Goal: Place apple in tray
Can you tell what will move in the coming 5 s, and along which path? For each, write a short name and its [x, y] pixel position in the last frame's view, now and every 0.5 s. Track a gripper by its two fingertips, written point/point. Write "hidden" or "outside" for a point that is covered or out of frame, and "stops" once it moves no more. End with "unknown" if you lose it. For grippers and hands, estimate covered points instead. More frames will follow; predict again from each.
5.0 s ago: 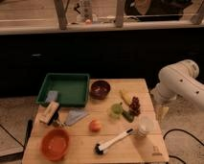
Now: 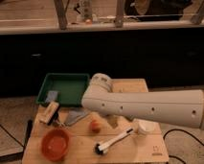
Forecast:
robot's right gripper: [113, 125]/[98, 104] [110, 125]/[95, 105] [107, 126]/[92, 106] [104, 127]/[90, 108] [102, 129]/[89, 110] [101, 130]/[88, 111] [98, 126]/[90, 114] [95, 122]/[91, 116] [95, 123]/[91, 115] [95, 122]/[91, 115] [95, 121]/[92, 115]

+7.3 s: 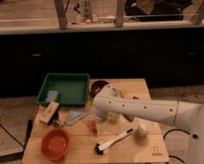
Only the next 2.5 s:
red apple: [94, 126] [94, 124] [93, 121] [93, 119] [93, 116] [93, 114]
robot's right gripper: [97, 134]/[89, 114] [98, 132]/[91, 117] [95, 125]/[93, 121] [94, 124]/[93, 122] [93, 120]/[93, 119] [92, 114]/[92, 113]

